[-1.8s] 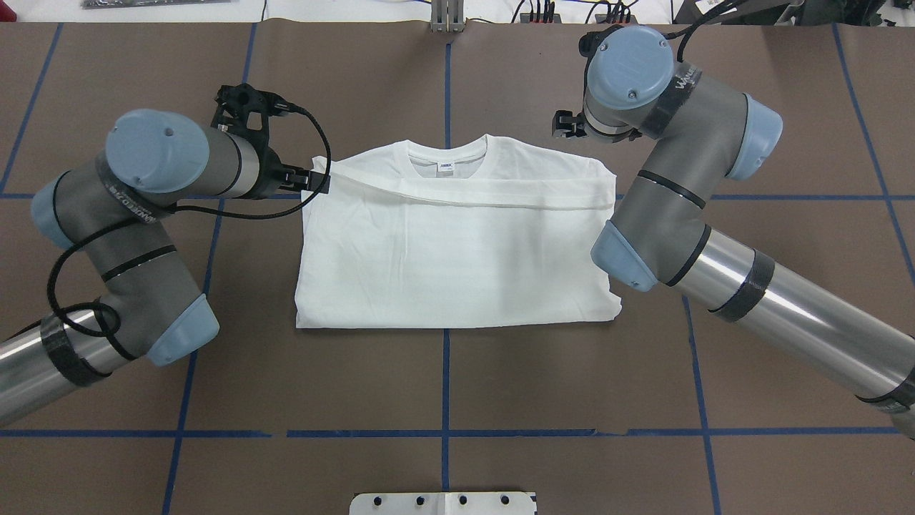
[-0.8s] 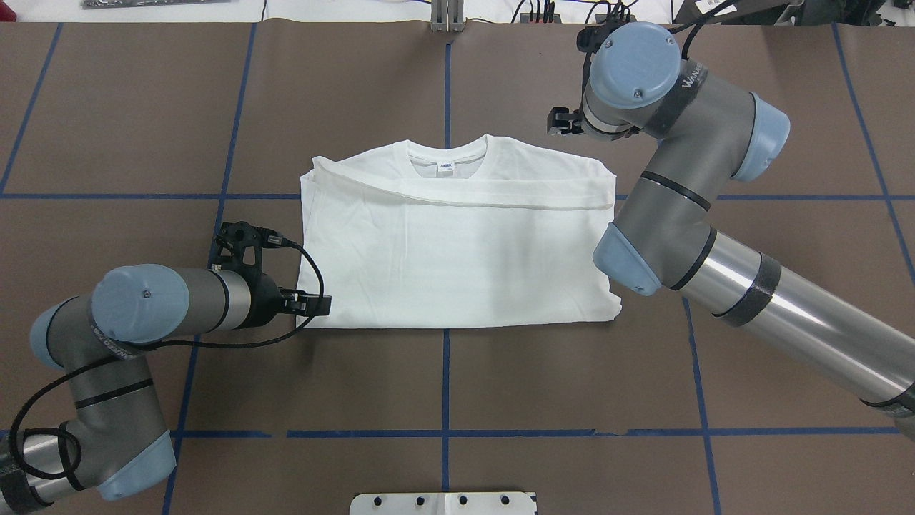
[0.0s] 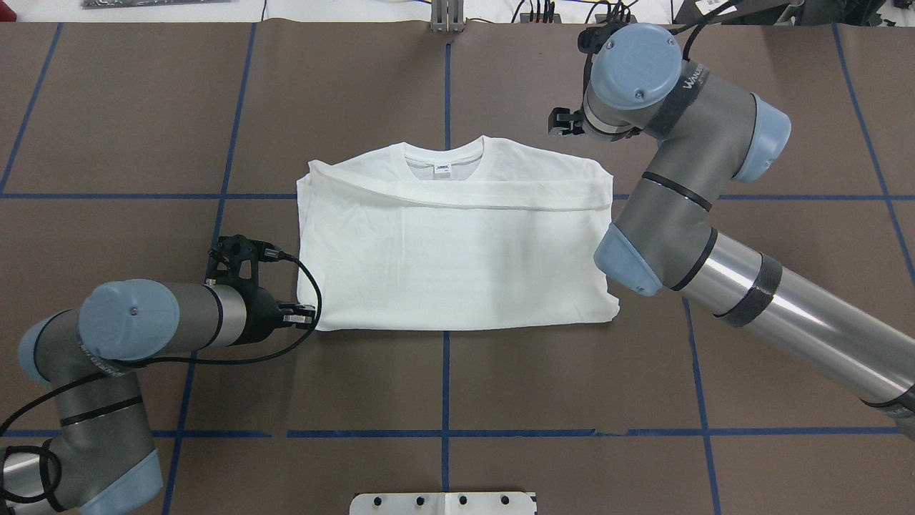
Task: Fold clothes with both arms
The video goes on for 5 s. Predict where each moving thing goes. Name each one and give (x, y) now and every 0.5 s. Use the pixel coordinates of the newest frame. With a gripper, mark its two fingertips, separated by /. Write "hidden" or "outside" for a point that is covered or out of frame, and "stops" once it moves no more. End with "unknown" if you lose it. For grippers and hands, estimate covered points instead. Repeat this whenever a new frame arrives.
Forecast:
white T-shirt: (455, 240) (410, 236) (364, 203) (356, 189) (350, 177) (350, 177) (350, 177) (350, 177) (350, 177) (356, 176) (393, 196)
robot's left gripper: (310, 311)/(312, 311) (240, 235)/(242, 236) (235, 102)/(237, 102) (260, 51)/(265, 53) (230, 68)/(267, 82) (212, 73)/(259, 90) (209, 79)/(256, 95) stops
robot's right gripper: (569, 133)/(624, 132) (567, 134)/(623, 133) (563, 136)/(618, 136) (546, 143)/(602, 144) (477, 165)/(529, 180) (427, 207)/(469, 226) (427, 228)/(463, 243) (435, 236)/(466, 247) (449, 242)/(456, 244) (458, 234)/(459, 235) (541, 248)/(542, 248)

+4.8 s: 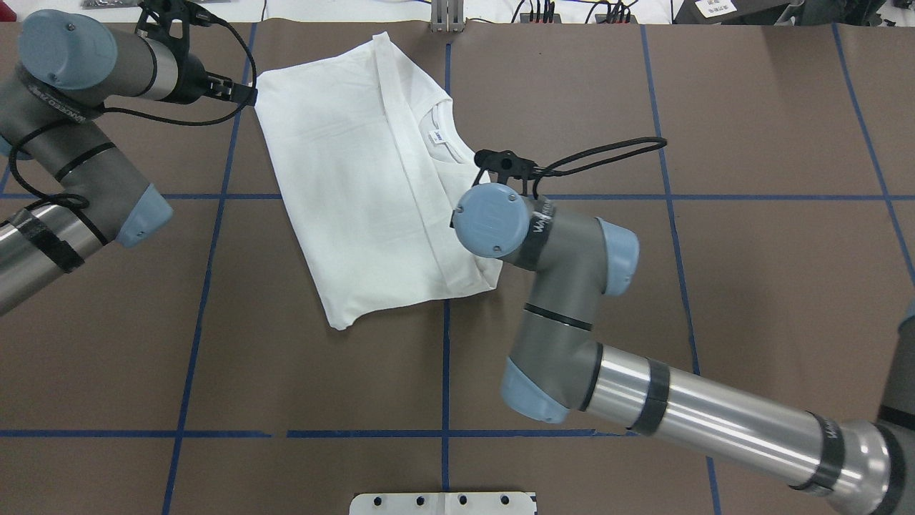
white T-shirt: (377, 183) (411, 211) (445, 238) (460, 250) stops
robot's left gripper: (207, 81)/(255, 97) (208, 82)/(256, 97) (210, 83)/(257, 98) (211, 83)/(258, 98) (211, 84)/(258, 100) (215, 90)/(261, 106) (217, 93)/(263, 109) (219, 95)/(265, 110) stops
robot's right gripper: (493, 231)/(494, 232) (563, 288)/(564, 288) (552, 329)/(554, 329) (523, 266)/(568, 274) (492, 172)/(545, 181) (479, 145)/(527, 153) (479, 142)/(525, 150) (474, 148)/(519, 156) (484, 157)/(530, 157) (517, 144)/(562, 132) (573, 133)/(619, 112)

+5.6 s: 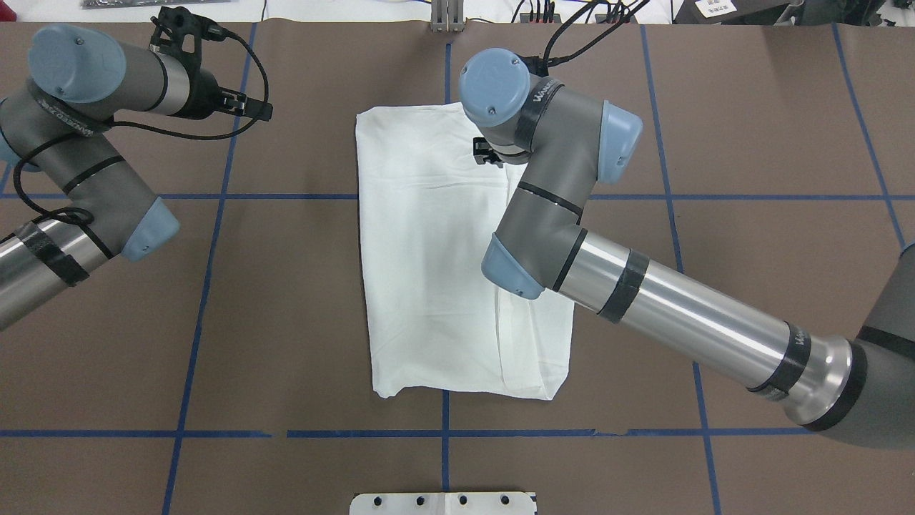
robot's left gripper: (224, 98)/(270, 112) (223, 100)/(269, 114) (224, 102)/(270, 116) (225, 104)/(271, 118) (227, 105)/(273, 119) (277, 147)/(323, 154) (323, 263)/(369, 261) (350, 347)/(398, 340) (365, 371)/(413, 366) (382, 374)/(406, 372) (394, 371)/(395, 371)
robot's right gripper: (504, 163)/(555, 158) (490, 213)/(540, 210) (491, 252)/(541, 247) (531, 266)/(580, 257) (599, 264)/(651, 246) (586, 249)/(647, 233) (603, 265)/(662, 261) (628, 275)/(683, 277) stops

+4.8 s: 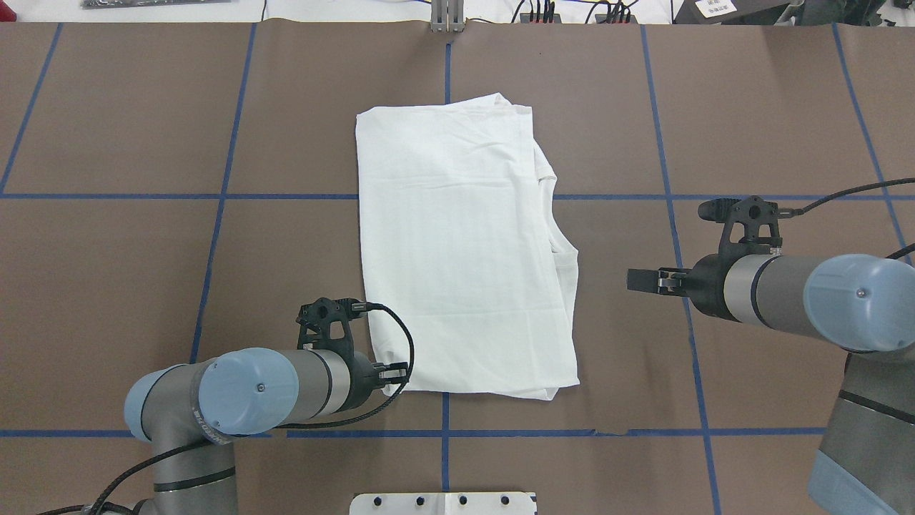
white T-shirt: (462, 250) (462, 250) (462, 250) (462, 250) (462, 250) (462, 250) (462, 250) (462, 250) (463, 249) (462, 257) (456, 290)
robot's left gripper: (386, 374)/(403, 372) (395, 368)/(395, 368) (395, 366)/(395, 366) (394, 363)/(395, 363) (396, 362)/(397, 362) (397, 363)/(398, 362) (398, 363)/(399, 363) (399, 363)/(400, 363) (400, 363)/(400, 363) (394, 364)/(395, 364) (376, 386)/(377, 386)
robot's right gripper: (629, 277)/(683, 279) (610, 284)/(661, 299) (565, 322)/(611, 352) (524, 360)/(561, 398) (525, 365)/(558, 402) (525, 365)/(558, 401) (523, 365)/(553, 399) (522, 364)/(549, 395) (531, 370)/(533, 373) (539, 367)/(541, 368) (542, 393)/(543, 395)

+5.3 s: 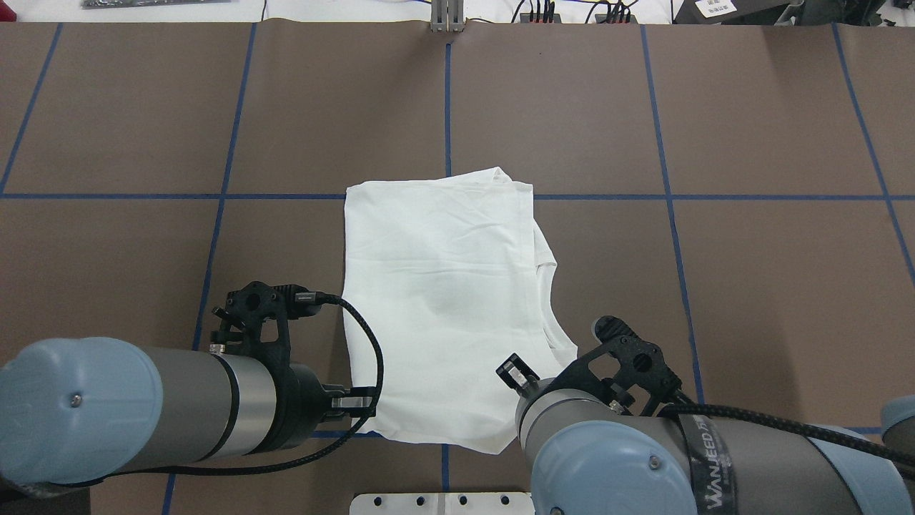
white T-shirt: (452, 310) (449, 278) (449, 265) (444, 253) (438, 241) (435, 233) (435, 233) (435, 233) (435, 233) (437, 232) (443, 226)
robot's left gripper: (366, 399)/(367, 399) (365, 319)/(366, 319) (357, 236)/(358, 236) (363, 197)/(364, 197) (364, 180)/(365, 180) (347, 161)/(368, 163) (292, 143)/(342, 152) stops
robot's right gripper: (538, 391)/(539, 392) (521, 303)/(523, 304) (509, 229)/(510, 230) (491, 196)/(492, 197) (486, 177)/(487, 178) (475, 164)/(485, 171) (444, 163)/(484, 187) (445, 171)/(488, 195) (466, 164)/(500, 186) (483, 174)/(499, 185) (497, 173)/(498, 174)

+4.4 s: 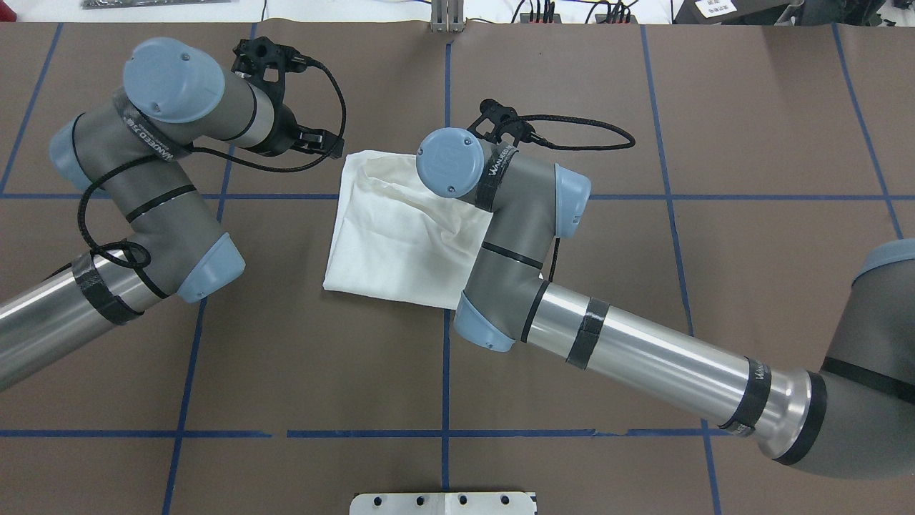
white T-shirt: (435, 233) (441, 227) (448, 221) stops
robot's left gripper: (286, 143)/(336, 153) (287, 143)/(337, 153) (287, 143)/(337, 153) (286, 143)/(337, 153) (284, 144)/(334, 154) (281, 145)/(332, 155) (277, 147)/(327, 157) (277, 147)/(327, 157) (277, 146)/(328, 156) (245, 163)/(297, 176) (113, 168)/(164, 193)
robot's right gripper: (476, 170)/(503, 188) (493, 178)/(494, 179) (518, 157)/(519, 157) (496, 144)/(516, 151) (441, 156)/(489, 171) (425, 212)/(474, 224) (443, 192)/(490, 204) (460, 152)/(505, 164) (457, 121)/(505, 131) (526, 106)/(582, 106) (712, 119)/(772, 104)

